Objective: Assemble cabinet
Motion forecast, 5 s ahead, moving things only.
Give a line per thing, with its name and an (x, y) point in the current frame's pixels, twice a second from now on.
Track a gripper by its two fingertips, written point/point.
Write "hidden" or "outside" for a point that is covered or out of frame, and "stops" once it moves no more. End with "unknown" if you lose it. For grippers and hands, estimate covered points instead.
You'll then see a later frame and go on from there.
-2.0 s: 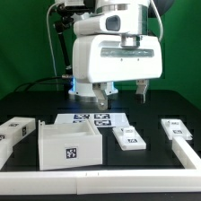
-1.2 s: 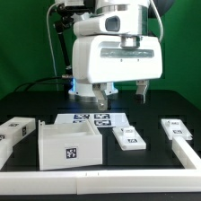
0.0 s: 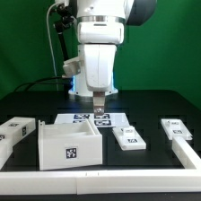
white cabinet body: (70, 145) (70, 145) (70, 145) (70, 145) (70, 145) (70, 145) (70, 145) (67, 145) (75, 147) (85, 150) (98, 152)
gripper: (100, 114)/(100, 107) (101, 116)/(95, 108) (85, 114)/(79, 105) (79, 117)/(74, 107) (76, 124)/(73, 113) (78, 132)/(75, 119) (77, 135)/(75, 125) (76, 131)/(76, 129) (76, 130)/(76, 129) (90, 134)/(90, 134) (108, 139)/(108, 138)

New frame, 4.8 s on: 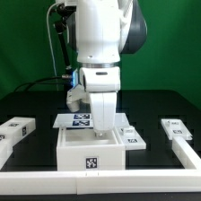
white cabinet body: (91, 151) (108, 152) (118, 152) (141, 153) (152, 153) stops
white cabinet door with handle: (129, 138) (133, 137) (135, 137) (133, 135) stops
gripper: (101, 137)/(101, 137) (125, 138)/(125, 138) (131, 138)/(130, 138) (149, 138)/(148, 138) (158, 139)/(158, 138) (158, 139)/(153, 129) (155, 117)/(151, 108) (164, 114)/(161, 105) (168, 115)/(165, 107) (177, 122)/(172, 113) (178, 129)/(173, 118)

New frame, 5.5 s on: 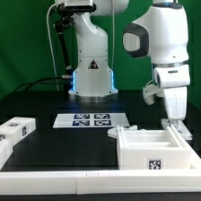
white cabinet body: (153, 153) (153, 153) (153, 153) (153, 153) (153, 153) (153, 153) (153, 153) (152, 153) (152, 153) (149, 153) (148, 153)
white cabinet door with handle: (176, 129) (169, 123) (158, 115) (154, 114) (155, 116) (155, 118) (155, 118) (156, 120) (157, 121) (159, 125) (160, 129)
gripper: (175, 128)/(173, 122) (170, 121)/(170, 120) (152, 108)/(152, 107) (152, 110)/(151, 109) (156, 114)/(156, 113) (153, 114)/(153, 113) (154, 114)/(154, 113) (156, 115)/(156, 115) (156, 116)/(155, 115) (158, 122)/(158, 121) (158, 122)/(157, 122)

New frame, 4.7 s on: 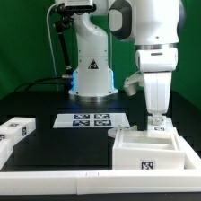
white cabinet door with handle: (160, 127) (160, 130) (161, 134) (162, 140) stops
gripper: (158, 123)/(158, 122) (157, 123)/(157, 122) (158, 128)/(158, 127) (159, 134)/(159, 133) (160, 136)/(159, 134) (163, 138)/(160, 128) (159, 122)/(158, 113) (151, 108)/(152, 101) (151, 111)/(141, 107) (154, 109)/(141, 107) (164, 108)/(140, 108)

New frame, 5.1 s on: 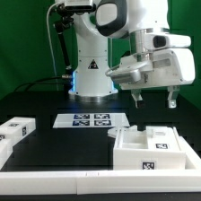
white cabinet body: (149, 153) (149, 153) (149, 153) (149, 153) (149, 153) (149, 153) (149, 153) (149, 153) (149, 152) (149, 145) (152, 147)
white cabinet door with handle: (162, 140) (162, 140) (162, 140) (162, 140) (162, 140) (162, 140) (162, 140) (162, 140) (162, 139) (161, 134) (164, 136)
white cabinet door with handle: (132, 135) (132, 135) (132, 135) (132, 135) (132, 135) (132, 135) (132, 135) (130, 134) (129, 134) (126, 119) (126, 117)
gripper: (169, 107)/(143, 108) (167, 109)/(141, 109) (150, 116)/(123, 114) (148, 118)/(122, 116) (147, 126)/(122, 123) (147, 131)/(122, 127) (142, 131)/(126, 129) (134, 130)/(132, 129) (133, 128)/(131, 128) (130, 112)/(128, 112) (128, 112)/(126, 112)

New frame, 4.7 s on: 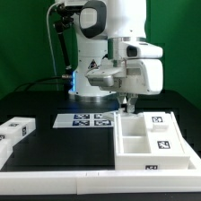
white cabinet body: (150, 145) (153, 149) (155, 152) stops
white cabinet door with handle: (163, 133) (165, 137) (166, 140) stops
white cabinet door with handle: (127, 117) (126, 117) (126, 116) (126, 115) (122, 107) (121, 97) (119, 93) (120, 96) (124, 104) (124, 110) (126, 115)
gripper: (129, 111)/(127, 111) (128, 111)/(126, 111) (128, 110)/(126, 110) (127, 109)/(125, 109) (124, 98)/(122, 98) (123, 95)/(122, 95) (123, 86)/(122, 86) (125, 88)/(124, 88) (128, 99)/(128, 98) (127, 103)/(127, 102) (128, 111)/(127, 110)

